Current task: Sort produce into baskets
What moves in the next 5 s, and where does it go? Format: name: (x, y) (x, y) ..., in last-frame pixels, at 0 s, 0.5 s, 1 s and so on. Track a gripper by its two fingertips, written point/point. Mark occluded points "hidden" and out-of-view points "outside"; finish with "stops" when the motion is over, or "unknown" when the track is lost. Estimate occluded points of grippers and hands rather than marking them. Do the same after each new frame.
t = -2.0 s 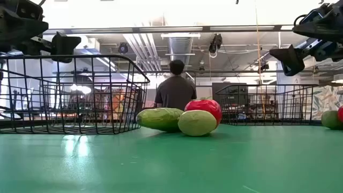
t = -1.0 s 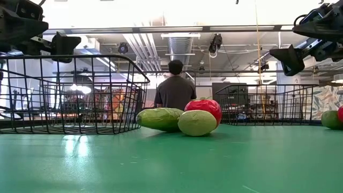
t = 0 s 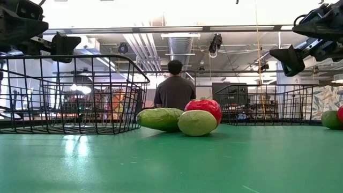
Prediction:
red tomato: (203, 115) (203, 115) (203, 115) (203, 115) (203, 115) (203, 115) (201, 111) (209, 90) (245, 78) (252, 104) (252, 108)
robot's right gripper: (293, 40)/(272, 59) outside/(269, 21) outside/(257, 25) (239, 38)/(229, 58) (217, 86)/(209, 91) (209, 117)/(204, 114) (199, 123)/(200, 119) (201, 81)/(206, 83) (246, 85)/(259, 84) (248, 109)/(265, 110) (244, 95)/(260, 95)

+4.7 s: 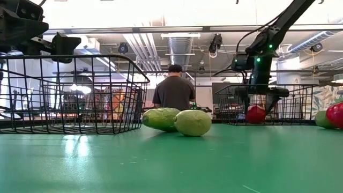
red tomato: (255, 115) (250, 103) (242, 114) stops
red tomato: (339, 115) (339, 115) (339, 115) (341, 115) (341, 115) (341, 115) (342, 115) (312, 97) (273, 75) (253, 72) (261, 98)
robot's right gripper: (246, 112)/(264, 112) (243, 90)/(259, 90) (242, 111)/(259, 110) (258, 68)/(272, 68) (320, 68)/(325, 68) outside outside outside (303, 80)/(301, 83) (251, 78)/(264, 77) (256, 108)/(270, 107)

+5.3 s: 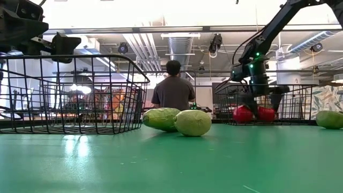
robot's right gripper: (259, 115)/(275, 111) (248, 96)/(266, 96) (222, 25)/(238, 47) outside outside outside outside outside outside outside (318, 74)/(338, 81)

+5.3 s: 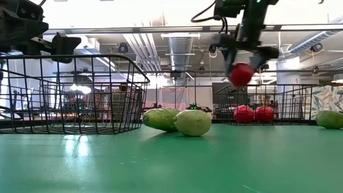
red tomato: (241, 75) (250, 94) (259, 114) stops
green cucumber: (163, 119) (163, 119) (163, 119) (163, 119) (163, 119) (163, 119) (163, 119) (163, 119) (163, 119) (163, 119) (156, 119)
robot's left gripper: (78, 41)/(47, 28) (78, 41)/(47, 28) (78, 41)/(47, 28) (78, 38)/(48, 26) outside outside (150, 34)/(158, 13) (182, 61)/(200, 50) (183, 95)/(203, 96) (164, 119)/(182, 128) (172, 127)/(183, 132)
robot's right gripper: (228, 75)/(245, 78) (243, 91)/(260, 91) (246, 108)/(265, 106) (222, 59)/(237, 58) (205, 13)/(215, 26) (220, 3)/(226, 21) outside/(257, 16) outside/(316, 61) outside outside outside

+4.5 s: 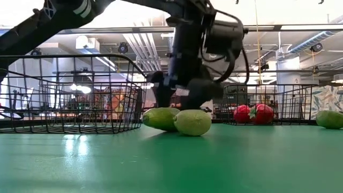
green cucumber: (163, 119) (156, 119) (145, 46) (94, 51) (59, 93) (57, 113) (56, 118) stops
robot's left gripper: (164, 119)/(182, 128) (172, 127)/(183, 132) (201, 47)/(211, 44) (87, 57)/(93, 57) (81, 110)/(82, 111) (74, 111)/(78, 111) outside outside outside outside outside
robot's right gripper: outside outside outside outside outside/(287, 56) outside/(255, 21) outside outside outside/(196, 26) outside/(186, 7) outside

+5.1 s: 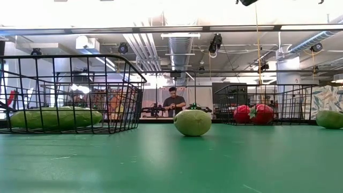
green cucumber: (56, 118) (56, 118) (56, 118) (56, 118) (57, 118) (57, 118) (58, 118) (61, 118) (66, 115) (72, 114) (72, 120)
green cucumber: hidden (67, 9) (76, 78) (62, 102) hidden hidden hidden hidden hidden (93, 119) (105, 118)
black wire basket: (70, 94) (70, 94) (70, 94) (70, 94) (70, 94) (70, 94) (70, 94) (72, 95) (75, 93) (80, 90) (83, 91)
robot's left gripper: outside outside (96, 77)/(95, 80) (79, 102)/(78, 107) (81, 49)/(80, 47) outside outside outside outside outside outside
robot's right gripper: outside outside/(191, 6) outside/(227, 15) outside/(224, 25) outside/(216, 34) (194, 33)/(198, 52) (192, 33)/(198, 53) (194, 30)/(200, 53) (196, 32)/(202, 55) (197, 33)/(203, 56) (199, 34)/(204, 57)

